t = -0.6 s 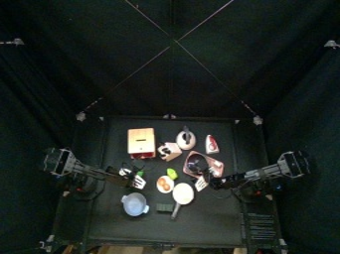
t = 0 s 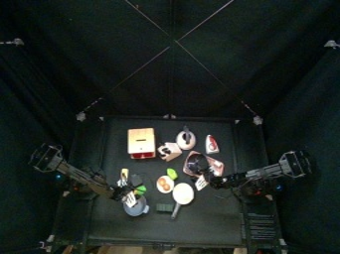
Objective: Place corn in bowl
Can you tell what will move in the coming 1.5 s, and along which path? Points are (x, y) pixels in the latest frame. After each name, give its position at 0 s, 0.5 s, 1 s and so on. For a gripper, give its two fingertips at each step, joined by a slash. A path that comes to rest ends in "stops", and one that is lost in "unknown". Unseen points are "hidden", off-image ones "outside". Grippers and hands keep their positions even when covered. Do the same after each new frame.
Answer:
toy corn with green husk: (139, 191) (135, 200) (133, 201) (133, 203)
left gripper: (139, 195)/(137, 189) (135, 204)/(134, 197) (133, 205)/(132, 198) (133, 206)/(131, 199)

